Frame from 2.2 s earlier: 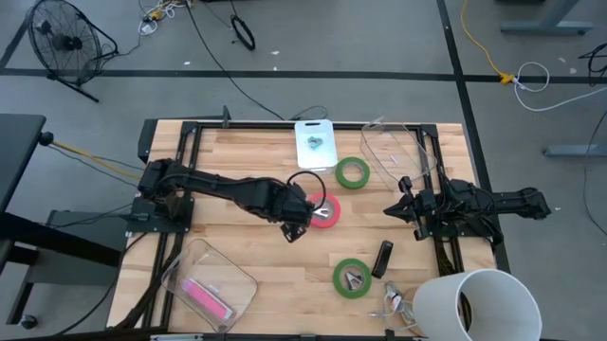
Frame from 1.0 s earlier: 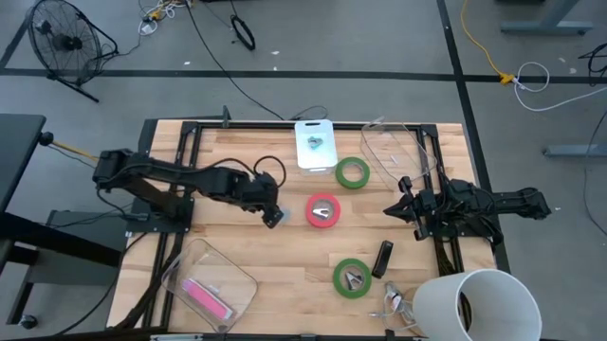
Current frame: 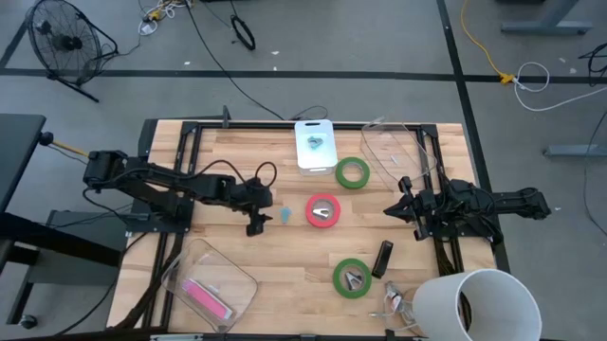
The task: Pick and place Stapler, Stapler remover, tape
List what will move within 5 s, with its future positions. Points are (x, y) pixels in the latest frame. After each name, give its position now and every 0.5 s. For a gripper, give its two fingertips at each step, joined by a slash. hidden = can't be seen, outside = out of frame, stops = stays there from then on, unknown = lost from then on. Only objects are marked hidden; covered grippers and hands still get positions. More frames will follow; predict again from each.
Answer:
robot's left gripper: (271, 206)/(272, 218) (274, 210)/(275, 221) (269, 202)/(273, 209) (270, 203)/(275, 208) (274, 206)/(279, 211) (276, 206)/(282, 211) (278, 208)/(284, 213) stops

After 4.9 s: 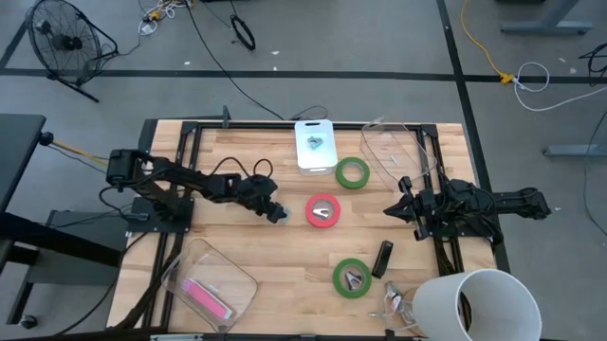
light blue staple remover: (285, 215) (285, 215) (286, 215) (286, 215) (299, 204) (309, 168) (310, 156) (317, 150) (320, 148) (316, 151) (312, 153)
robot's left gripper: (280, 212)/(286, 216) (282, 212)/(287, 215) (283, 212)/(286, 214) (285, 212)/(285, 212) (297, 204)/(297, 204) (310, 167)/(310, 167) (305, 151)/(305, 151) (316, 146)/(316, 146) (316, 151)/(316, 151) (313, 153)/(313, 153) (309, 154)/(309, 154)

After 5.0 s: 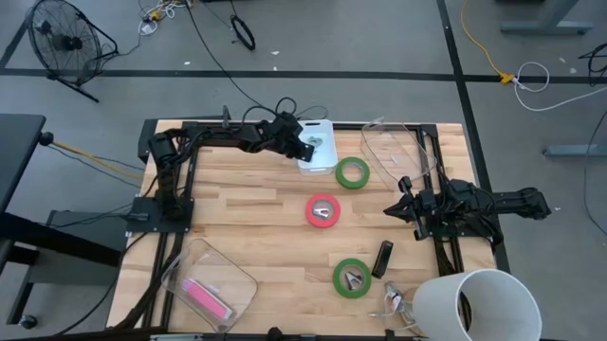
robot's left gripper: (309, 154)/(309, 154) (308, 155)/(312, 156) (311, 154)/(317, 156) (314, 152)/(319, 156) (323, 192)/(325, 199) (324, 209)/(323, 220) (321, 213)/(318, 224) (321, 211)/(317, 222) (315, 202)/(309, 219) (314, 209)/(305, 224) (316, 217)/(306, 231)

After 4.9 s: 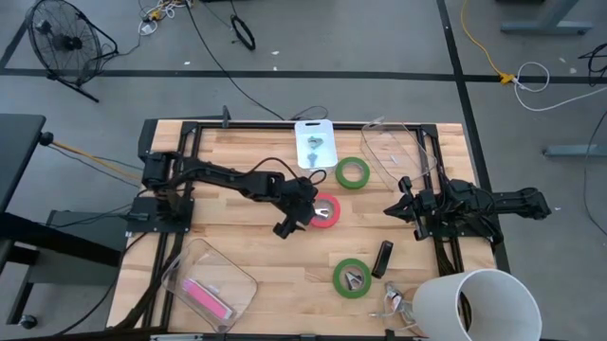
red tape roll: (322, 210) (322, 210) (322, 210) (321, 210) (319, 210) (319, 210) (320, 207) (323, 195) (318, 180) (311, 164) (308, 153)
robot's left gripper: (314, 216)/(304, 230) (316, 217)/(307, 231) (317, 217)/(308, 230) (316, 218)/(308, 231) (314, 219)/(310, 226) (314, 220)/(311, 224) (315, 218)/(312, 223) (319, 208)/(317, 214) (317, 190)/(315, 196) (308, 177)/(307, 184) (307, 169)/(306, 177)
robot's right gripper: (385, 213)/(384, 212) (385, 213)/(384, 212) (385, 213)/(384, 212) (385, 213)/(384, 212) (385, 213)/(384, 212) (385, 213)/(384, 212) (385, 213)/(384, 212) (385, 213)/(384, 212) (385, 213)/(384, 212) (385, 213)/(384, 212) (383, 199)/(383, 197)

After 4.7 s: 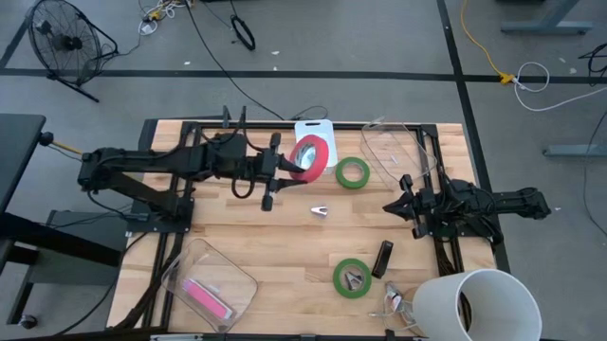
robot's left gripper: (307, 173)/(307, 181) (307, 166)/(306, 173) (307, 161)/(307, 168) (307, 160)/(307, 167) (308, 160)/(307, 168) (307, 165)/(305, 173) (306, 167)/(304, 174) stops
robot's right gripper: (384, 208)/(383, 207) (384, 198)/(383, 197) (395, 179)/(395, 178) (415, 158)/(414, 157) (419, 145)/(418, 144) (390, 136)/(391, 132) (358, 145)/(364, 131) (327, 151)/(333, 132) (312, 147)/(320, 130) (314, 143)/(318, 134) (314, 143)/(316, 138)

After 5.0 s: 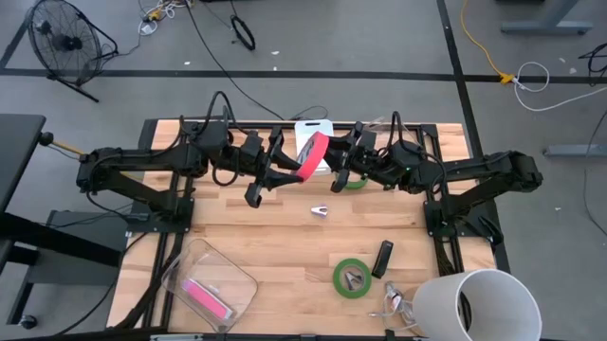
red tape roll: (312, 156) (311, 156) (310, 155) (311, 152) (316, 140) (329, 139) (342, 141) (354, 143) (363, 147) (380, 149) (398, 153)
robot's left gripper: (305, 170)/(302, 178) (308, 159)/(304, 177) (298, 155)/(292, 180) (268, 142)/(265, 166) stops
robot's right gripper: (314, 143)/(316, 138) (314, 144)/(315, 139) (315, 141)/(317, 136) (317, 139)/(320, 135) (325, 129)/(328, 125) (333, 127)/(336, 125) (354, 123)/(357, 121) (365, 133)/(368, 131) (371, 138)/(375, 135) (391, 140)/(395, 138) (408, 150)/(412, 147)

